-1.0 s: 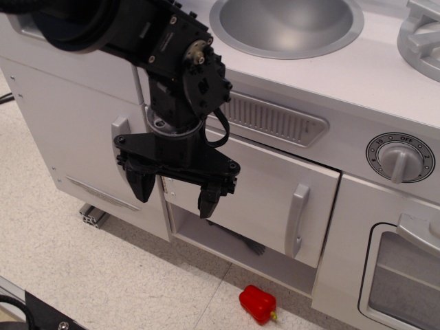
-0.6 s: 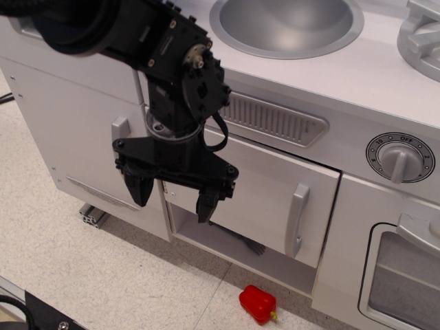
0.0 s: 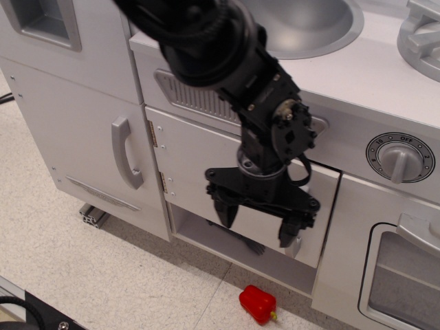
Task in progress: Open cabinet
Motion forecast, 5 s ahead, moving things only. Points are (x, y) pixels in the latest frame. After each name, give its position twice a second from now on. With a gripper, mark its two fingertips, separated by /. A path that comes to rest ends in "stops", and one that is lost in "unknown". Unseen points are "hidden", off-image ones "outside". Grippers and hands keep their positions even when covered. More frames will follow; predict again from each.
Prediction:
white cabinet door: (242, 186) (242, 186) (242, 186) (242, 186) (229, 203) (220, 212) (221, 211) (223, 209) (223, 208) (195, 219) (167, 229)
black robot gripper: (228, 228)/(284, 247) (270, 226)/(323, 244) (279, 222)/(321, 238) (283, 217)/(308, 226) (255, 244)/(275, 253) (242, 246)/(269, 259) (254, 222)/(292, 240) (267, 199)/(315, 221) (270, 199)/(321, 227) (224, 218)/(272, 248) (179, 236)/(223, 270)

